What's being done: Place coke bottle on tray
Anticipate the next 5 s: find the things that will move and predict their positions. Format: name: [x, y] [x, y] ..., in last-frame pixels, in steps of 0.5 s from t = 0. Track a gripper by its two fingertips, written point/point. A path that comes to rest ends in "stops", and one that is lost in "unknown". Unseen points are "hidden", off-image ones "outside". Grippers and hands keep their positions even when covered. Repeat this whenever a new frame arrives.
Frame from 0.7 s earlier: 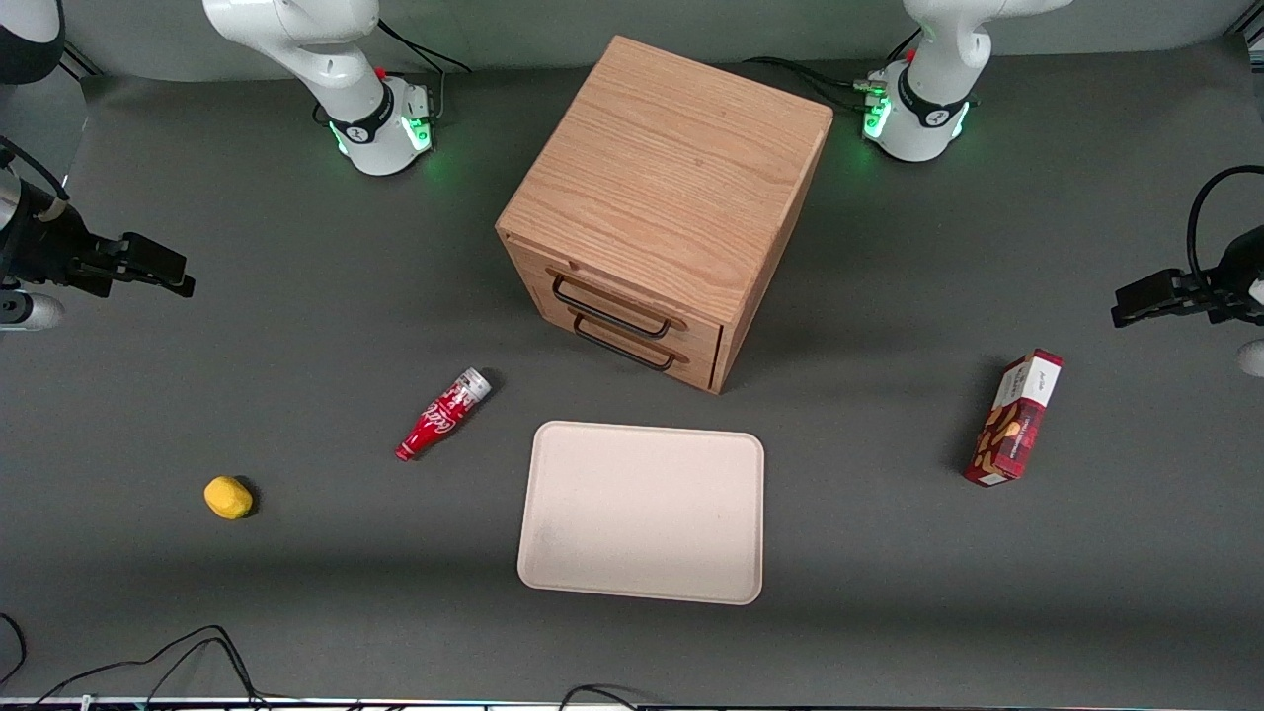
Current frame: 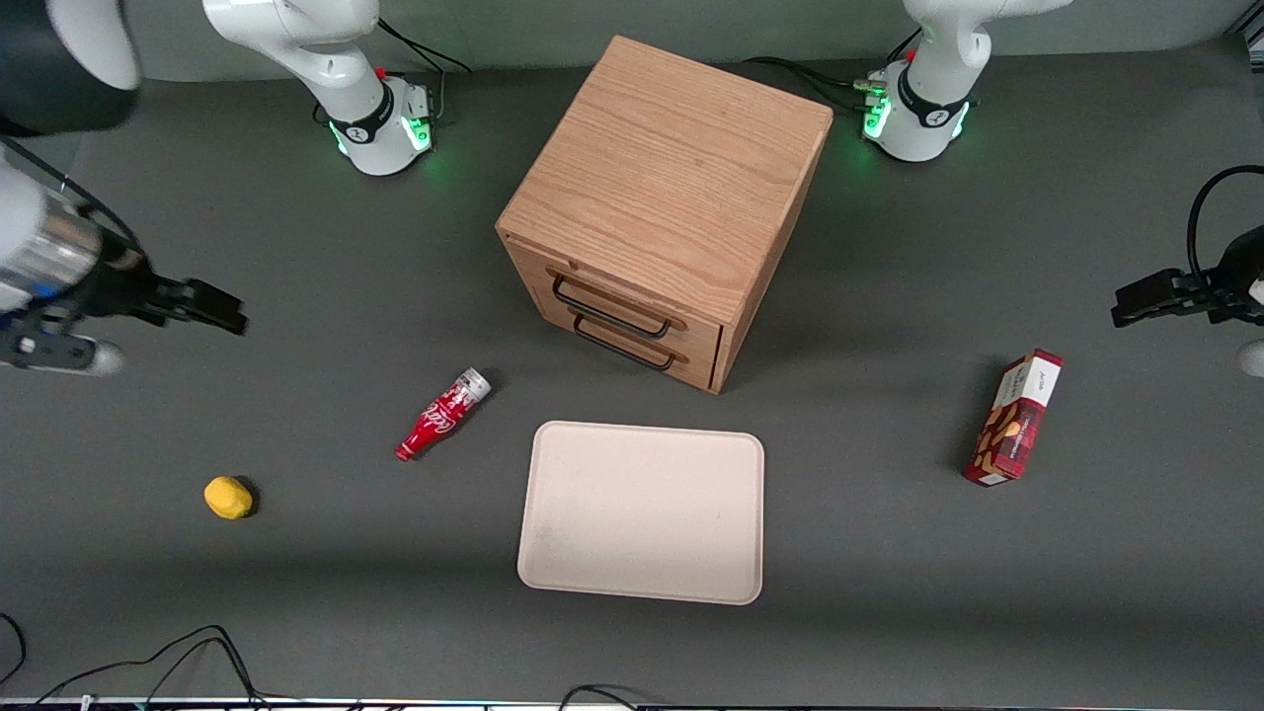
red coke bottle: [444, 413] [444, 413] [444, 413] [445, 413] [446, 417] [445, 417] [438, 429] [453, 457] [479, 487] [534, 509] [556, 511]
gripper: [175, 321]/[246, 330] [343, 369]/[394, 401] [409, 381]/[444, 418] [436, 397]/[465, 433] [447, 411]/[464, 431] [450, 416]/[461, 430] [441, 426]/[453, 441] [425, 456]/[442, 471] [483, 488]/[505, 495] [541, 508]/[562, 509] [555, 509]/[575, 510]

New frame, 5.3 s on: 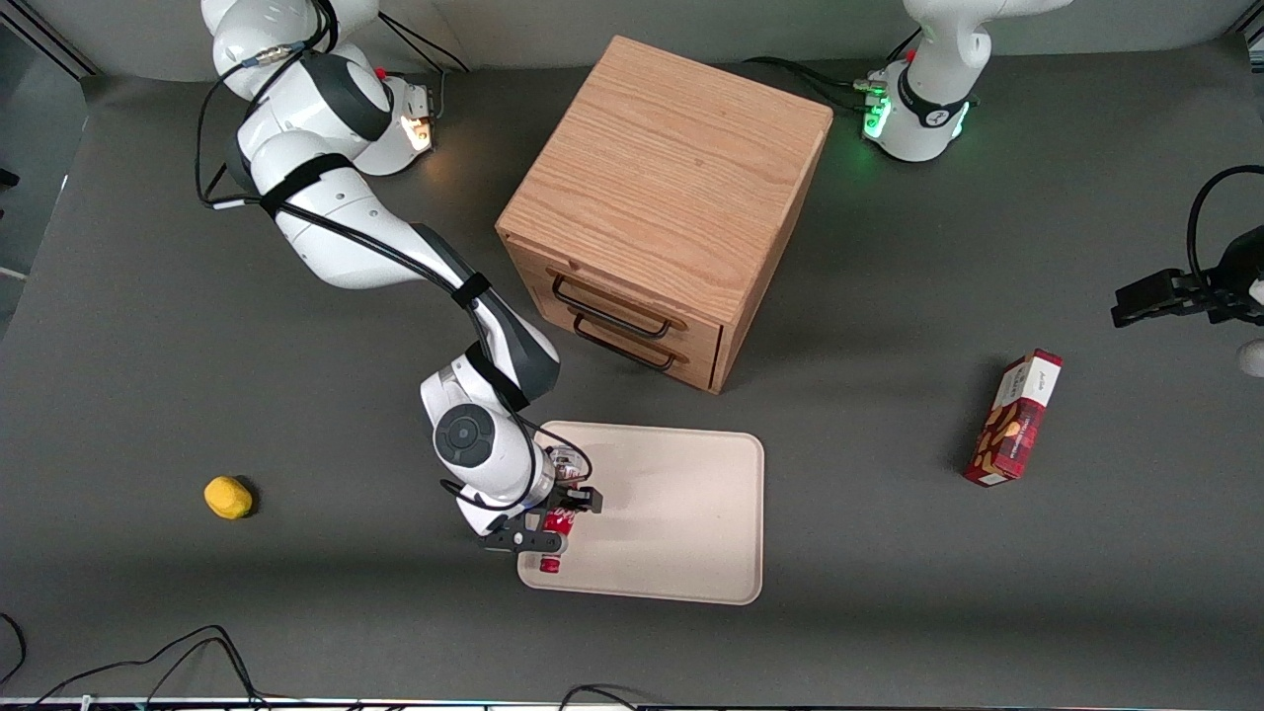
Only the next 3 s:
red coke bottle: [561, 510] [563, 513] [569, 513] [577, 513] [584, 513] stops
gripper: [559, 509]/[579, 510] [544, 514]/[586, 516] [538, 517]/[589, 519] [500, 528]/[556, 534] [376, 488]/[438, 503] [206, 400]/[272, 411] [138, 277]/[207, 284]

